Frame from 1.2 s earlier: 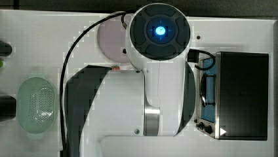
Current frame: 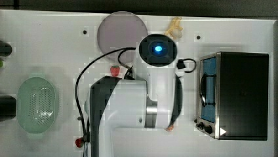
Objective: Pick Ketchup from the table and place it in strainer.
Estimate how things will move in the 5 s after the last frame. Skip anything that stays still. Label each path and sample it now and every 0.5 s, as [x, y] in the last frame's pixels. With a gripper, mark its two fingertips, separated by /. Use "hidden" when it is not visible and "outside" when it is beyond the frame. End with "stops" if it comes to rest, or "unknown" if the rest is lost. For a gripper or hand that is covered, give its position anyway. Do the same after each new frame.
red ketchup bottle: hidden hidden hidden hidden hidden hidden [108, 67] [57, 88] [43, 98] [41, 104] [40, 108]
gripper: [157, 94]/[135, 84] [152, 96]/[131, 95] [151, 87]/[131, 89] [148, 95]/[130, 98] [146, 95]/[134, 96] [151, 94]/[137, 96] [133, 78]/[113, 79] [59, 96]/[41, 97] [34, 118]/[15, 117] [46, 118]/[24, 113] [74, 105]/[50, 92]

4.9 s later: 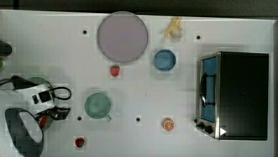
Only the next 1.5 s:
gripper: [64, 110]/[42, 100] [133, 89]/[113, 65] [178, 107]/[166, 79] [156, 104]/[140, 79]

